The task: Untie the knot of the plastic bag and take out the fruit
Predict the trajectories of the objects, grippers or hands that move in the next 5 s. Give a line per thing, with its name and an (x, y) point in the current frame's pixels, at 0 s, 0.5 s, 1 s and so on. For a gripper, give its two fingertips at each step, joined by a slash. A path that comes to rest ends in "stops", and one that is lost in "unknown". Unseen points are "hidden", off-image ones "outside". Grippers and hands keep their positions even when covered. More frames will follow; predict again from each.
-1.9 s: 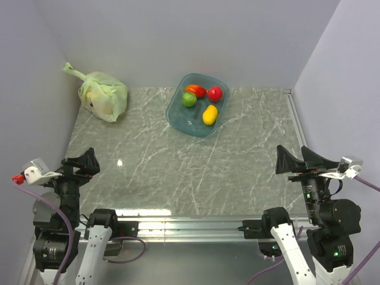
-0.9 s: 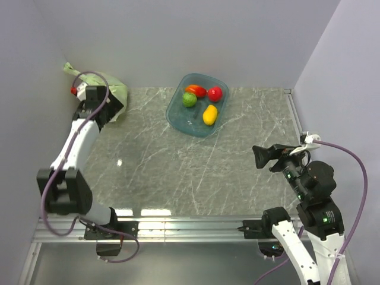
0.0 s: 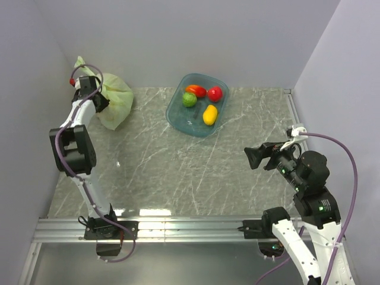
light green plastic bag: (111, 99) (138, 139) (174, 177) (178, 175) (179, 176) (179, 177) (180, 174) (182, 171) (184, 168) stops
robot's left gripper: (105, 107)/(106, 105) (121, 144)/(124, 142) (151, 173)/(154, 173) (154, 158)/(170, 162) (160, 157)/(175, 156) (178, 161)/(178, 161) (143, 148)/(143, 148) (133, 145)/(151, 139) (155, 158)/(172, 151) (159, 159)/(176, 151) (165, 152)/(179, 143)
robot's right gripper: (245, 147)/(264, 143) (236, 147)/(253, 142) (219, 149)/(234, 142) (201, 159)/(217, 153) (190, 162)/(207, 157) (196, 165)/(196, 165) (225, 157)/(225, 157) (214, 157)/(231, 151) (194, 155)/(209, 145) (201, 151)/(201, 151) (202, 153)/(202, 153)

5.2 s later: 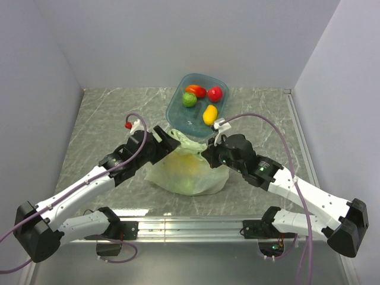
light green plastic bag: (187, 166) (188, 167) (191, 168) (194, 167) (195, 167) (195, 168) (196, 170) (191, 174) (190, 176) (191, 176) (194, 176)
bunch of yellow bananas: hidden hidden (193, 164) (195, 163) (197, 163) (197, 163) (198, 166) (192, 170) (193, 171) (193, 172) (195, 174)
robot's left gripper: (166, 152)/(179, 142) (165, 156)/(167, 154) (140, 158)/(140, 158) (140, 149)/(155, 144) (186, 151)/(200, 164) (197, 154)/(205, 171) (201, 174)/(202, 177) (191, 224)/(191, 224) (188, 186)/(203, 200) (170, 171)/(190, 174) (178, 172)/(197, 176)
robot's right gripper: (202, 153)/(202, 153) (213, 154)/(213, 154) (240, 156)/(240, 156) (225, 145)/(239, 142) (208, 146)/(223, 137) (200, 150)/(212, 142) (205, 148)/(205, 148) (215, 125)/(215, 125) (202, 130)/(219, 126) (202, 169)/(215, 167) (222, 168)/(222, 168)

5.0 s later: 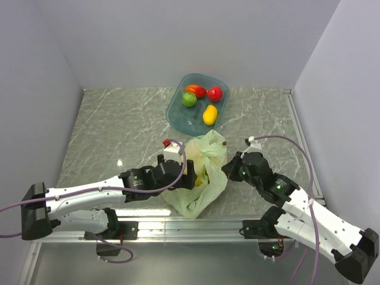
bunch of yellow bananas: (195, 174) (193, 174) (193, 175) (194, 173) (194, 173) (198, 167) (210, 150) (218, 127) (207, 112) (198, 106) (191, 118)
robot's left gripper: (177, 172)/(196, 176) (179, 168)/(179, 168) (156, 171)/(156, 171) (164, 163)/(164, 163) (163, 165)/(163, 165) (161, 164)/(161, 164) (154, 163)/(154, 163) (154, 167)/(154, 167) (160, 173)/(160, 173) (161, 169)/(161, 169) (157, 164)/(157, 164)
robot's right gripper: (222, 168)/(222, 168) (223, 167)/(223, 167) (231, 179)/(235, 181) (215, 157)/(229, 157) (205, 180)/(217, 181) (205, 172)/(210, 172) (228, 156)/(234, 156) (240, 120)/(245, 122) (222, 91)/(226, 93) (209, 105)/(219, 105) (192, 104)/(207, 100)

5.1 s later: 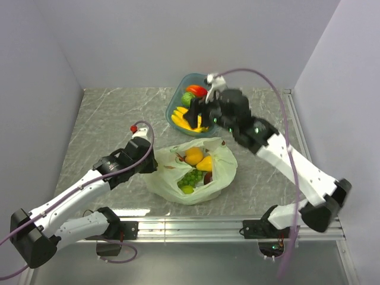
yellow-orange peach with leaf: (194, 156) (193, 159) (192, 158) (192, 157) (195, 147) (201, 127) (207, 107) (205, 105) hidden (204, 99) (204, 99)
robot's left gripper: (157, 164)/(157, 164) (156, 171)/(156, 171) (157, 174)/(157, 174) (158, 172)/(158, 172) (158, 171)/(158, 171) (159, 169)/(159, 169) (159, 170)/(159, 170) (161, 173)/(161, 173) (157, 172)/(157, 172) (154, 173)/(154, 173) (152, 174)/(152, 174)
robot's right gripper: (184, 116)/(199, 110) (193, 168)/(205, 165) (188, 158)/(206, 156) (184, 155)/(200, 152) (183, 154)/(199, 150) (180, 146)/(194, 138) (202, 91)/(218, 91) (198, 96)/(215, 97) (187, 110)/(196, 107) (182, 166)/(188, 162) (173, 168)/(188, 162)

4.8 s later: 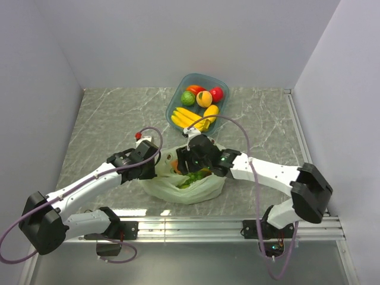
light green plastic bag: (184, 173) (185, 173) (185, 173) (185, 173) (186, 172) (187, 172) (187, 172) (187, 172) (187, 173) (191, 177) (192, 177)
pink peach: (178, 167) (178, 167) (179, 169) (186, 155) (200, 127) (207, 108) (197, 109) (192, 105) stops
yellow pear: (204, 167) hidden hidden (204, 166) (204, 165) (204, 165) (204, 165) (204, 165) (206, 166) (211, 167) (214, 166)
robot's left gripper: (152, 174)/(152, 174) (151, 176)/(151, 176) (151, 179)/(151, 179) (152, 177)/(152, 177) (155, 176)/(155, 176) (157, 176)/(157, 176) (157, 176)/(158, 176) (151, 173)/(161, 172) (170, 152)/(182, 156) (200, 167)/(211, 177) (198, 165)/(210, 174)
robot's right gripper: (178, 168)/(189, 163) (168, 166)/(184, 161) (169, 169)/(183, 165) (175, 155)/(190, 150) (205, 103)/(221, 103) (198, 106)/(211, 108) (193, 103)/(209, 105) (195, 117)/(213, 112) (223, 165)/(225, 164) (228, 180)/(228, 180) (228, 184)/(228, 184)

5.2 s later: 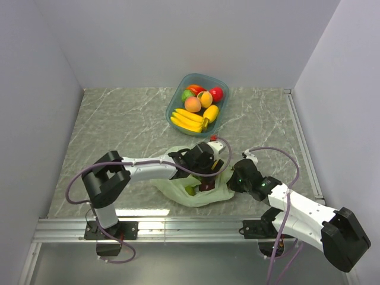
yellow pear: (214, 166) (215, 165) (211, 167) (203, 136) (196, 103) (198, 107) (199, 109) stops
smooth lime-green fruit: (189, 191) (190, 190) (188, 191) (188, 191) (187, 191) (187, 191) (187, 191) (188, 191) hidden (185, 200) (185, 200)
robot's left gripper: (203, 165)/(216, 175) (206, 166)/(217, 175) (201, 165)/(212, 175) (194, 136)/(204, 145) (191, 103)/(204, 107) (190, 108)/(205, 114) (191, 107)/(206, 115) (200, 166)/(210, 180) (194, 200)/(203, 215) (194, 175)/(210, 189) (201, 181)/(215, 194)
robot's right gripper: (227, 184)/(227, 184) (227, 183)/(227, 183) (228, 179)/(228, 179) (229, 177)/(229, 177) (228, 176)/(228, 176) (228, 178)/(228, 178) (228, 175)/(228, 175) (229, 176)/(229, 176) (229, 180)/(229, 180) stops

